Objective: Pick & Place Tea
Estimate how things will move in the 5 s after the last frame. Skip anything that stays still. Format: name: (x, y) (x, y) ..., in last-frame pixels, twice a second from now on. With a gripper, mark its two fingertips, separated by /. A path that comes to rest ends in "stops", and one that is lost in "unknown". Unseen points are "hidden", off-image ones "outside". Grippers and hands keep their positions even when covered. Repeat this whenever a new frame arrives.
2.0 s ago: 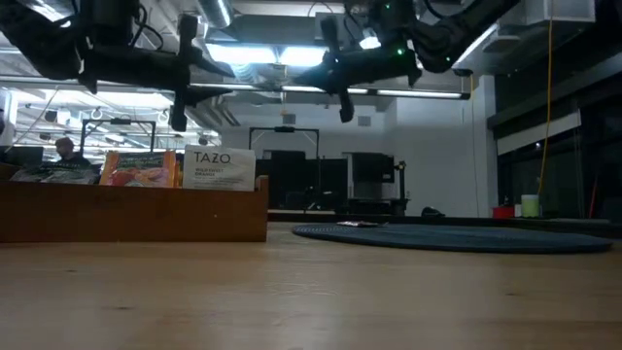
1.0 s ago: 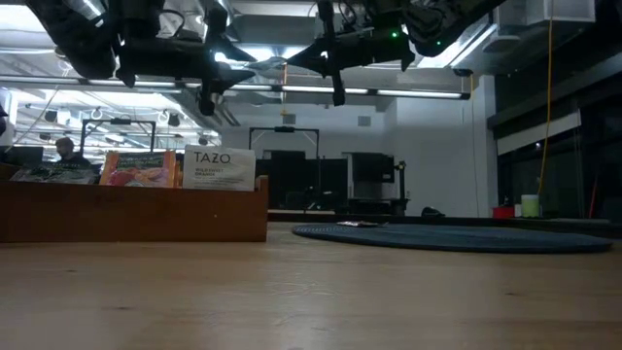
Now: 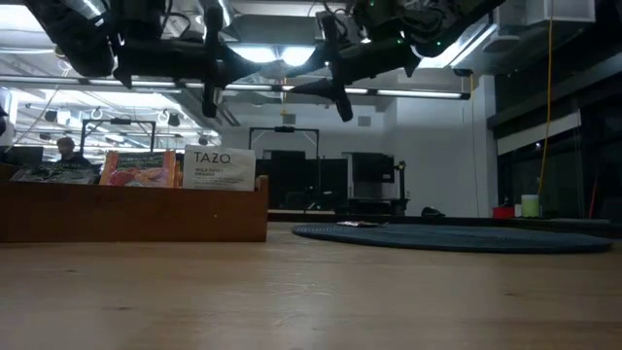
dark green tea packet: (271, 69) (249, 75) hidden (40, 89) (48, 148) (49, 177) (48, 183) stops
robot's left gripper: (262, 66)/(262, 66) (237, 78)/(237, 77) (137, 34)/(137, 34) (60, 82)/(60, 82) (74, 136)/(74, 135) (69, 146)/(68, 144) (108, 131)/(102, 120) (254, 94)/(256, 86) (279, 94)/(281, 85) stops
robot's right gripper: (287, 77)/(291, 90) (306, 98)/(310, 114) (309, 103)/(314, 119) (309, 106)/(314, 121) (310, 109)/(315, 124) (311, 111)/(317, 125) (315, 118)/(321, 132) (352, 164)/(361, 171) (351, 197)/(353, 198) (359, 207)/(359, 207) (362, 232)/(362, 232)

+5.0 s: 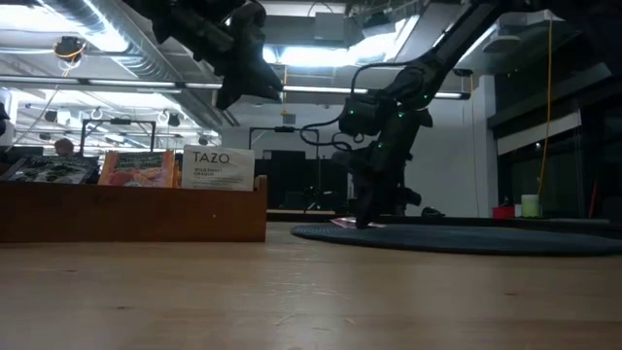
orange-red tea packet: (357, 224) (329, 227) (329, 227) (329, 227) (322, 225) (314, 223) (306, 221) (304, 220) (301, 219) (287, 199) (279, 155)
round blue placemat: (459, 239) (471, 247) (471, 247) (471, 247) (467, 246) (463, 246) (459, 245) stops
robot's left gripper: (278, 96)/(281, 87) (278, 111)/(282, 103) (272, 124)/(275, 117) (271, 150)/(275, 144) (286, 143)/(289, 136) (279, 150)/(284, 143) (265, 196)/(278, 183) (272, 219)/(287, 205) (284, 217)/(288, 212) (271, 207)/(272, 207) (268, 153)/(269, 153)
robot's right gripper: (362, 232)/(362, 232) (330, 222)/(331, 222) (353, 189)/(354, 189) (346, 192)/(346, 192) (353, 232)/(353, 232) (346, 245)/(346, 245) (341, 244)/(341, 244) (338, 242)/(338, 242) (333, 239)/(334, 239) (325, 225)/(328, 229) (302, 155)/(310, 172)

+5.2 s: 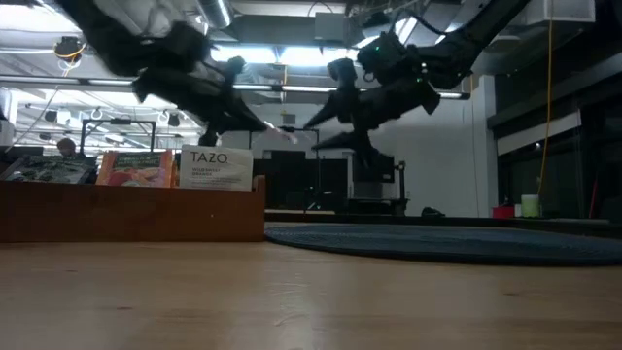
orange-red tea packet: (277, 130) (269, 79) (272, 77) (275, 75) (275, 82) (276, 88) (278, 86) (276, 84) (266, 85) (264, 73) (262, 60)
robot's left gripper: (267, 131)/(267, 131) (262, 79)/(262, 79) (265, 74)/(265, 74) (273, 75)/(273, 74) (271, 93)/(271, 82) (278, 96)/(279, 77) (293, 87)/(293, 72) (292, 79)/(292, 78) (273, 76)/(273, 76) (249, 73)/(249, 72) (251, 49)/(251, 49)
robot's right gripper: (303, 130)/(310, 149) (292, 84)/(295, 104) (291, 69)/(292, 85) (292, 74)/(292, 75) (303, 94)/(303, 95) (305, 87)/(305, 87) (304, 87)/(304, 87) (304, 85)/(304, 88) (302, 80)/(303, 101) (284, 69)/(285, 89) (278, 52)/(279, 72)

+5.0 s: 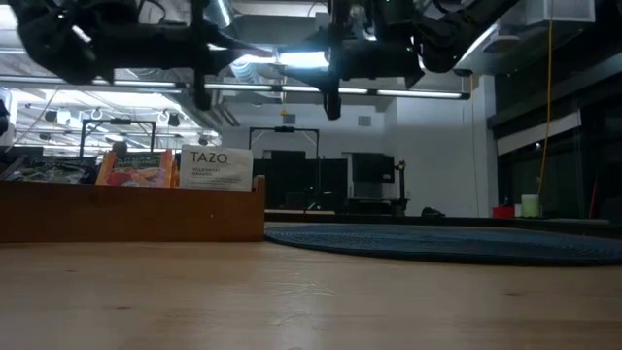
orange-red tea packet: (262, 60) (267, 56) (271, 56) (273, 66) (275, 77) (275, 77) (276, 78) (273, 78) (234, 65) (148, 124) (139, 149)
robot's left gripper: (251, 49)/(251, 49) (273, 43)/(273, 43) (277, 42)/(277, 40) (282, 57)/(281, 43) (268, 88)/(267, 72) (278, 81)/(278, 64) (277, 70)/(277, 69) (274, 70)/(274, 70) (232, 58)/(232, 57) (158, 114)/(158, 113) (138, 138)/(138, 138)
robot's right gripper: (278, 52)/(279, 72) (277, 55)/(278, 68) (277, 59)/(277, 60) (282, 62)/(282, 63) (296, 82)/(296, 82) (293, 84)/(293, 84) (293, 87)/(293, 87) (296, 84)/(297, 99) (304, 106)/(306, 122) (304, 112)/(307, 128) (303, 115)/(307, 130)

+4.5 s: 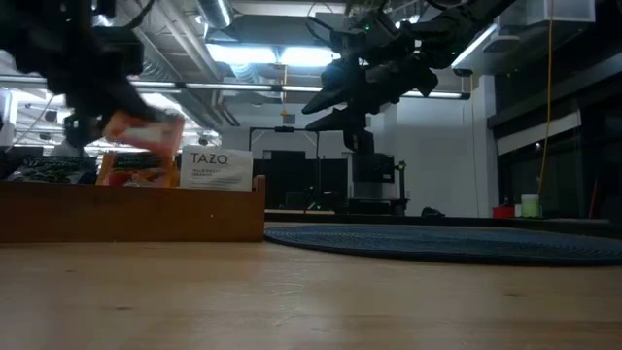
orange-red tea packet: (143, 131) (139, 150) (135, 167) (134, 175) hidden hidden hidden hidden hidden hidden hidden
robot's left gripper: (154, 118)/(154, 118) (137, 141)/(137, 141) (140, 153)/(140, 153) (138, 169)/(138, 168) (137, 170)/(135, 161) (153, 116)/(149, 105) (185, 32)/(182, 16) outside outside outside outside
robot's right gripper: (304, 113)/(307, 128) (303, 116)/(307, 131) (303, 116)/(306, 130) (303, 115)/(306, 130) (302, 114)/(305, 128) (304, 60)/(303, 76) outside outside outside (513, 34)/(498, 46) (498, 90)/(487, 98)

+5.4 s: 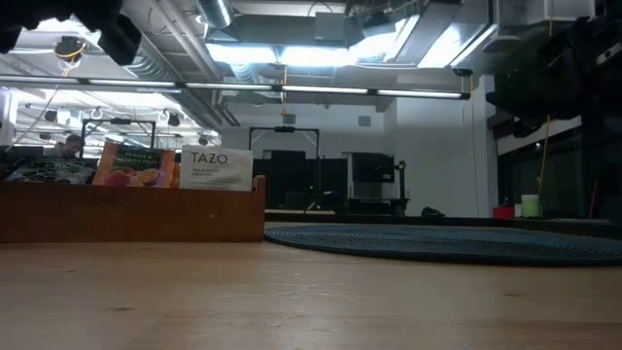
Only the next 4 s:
robot's left gripper: outside outside outside (94, 38)/(72, 29) (113, 52)/(95, 44) stops

